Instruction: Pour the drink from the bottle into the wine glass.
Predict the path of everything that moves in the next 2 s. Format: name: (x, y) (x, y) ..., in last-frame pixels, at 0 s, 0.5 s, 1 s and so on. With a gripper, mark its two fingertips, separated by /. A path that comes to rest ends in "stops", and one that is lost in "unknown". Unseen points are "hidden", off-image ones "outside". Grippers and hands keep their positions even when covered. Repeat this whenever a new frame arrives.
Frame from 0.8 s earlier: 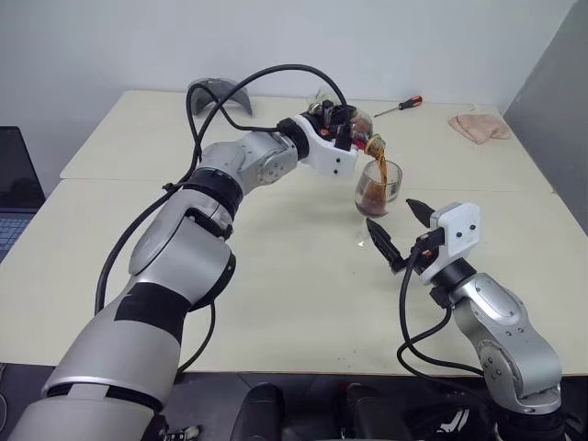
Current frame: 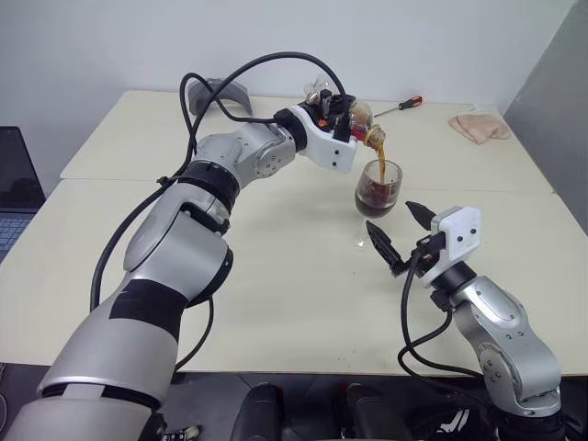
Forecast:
clear plastic drink bottle: (343, 112) (344, 117) (325, 145) (251, 169) (219, 183)
left gripper: (327, 91)/(318, 124) (328, 95)/(319, 128) (304, 119)/(311, 155) (232, 168)/(262, 171) (205, 180)/(233, 181)
right gripper: (366, 220)/(405, 201) (366, 221)/(404, 202) (356, 230)/(392, 208) (331, 258)/(358, 226) (307, 263)/(331, 228)

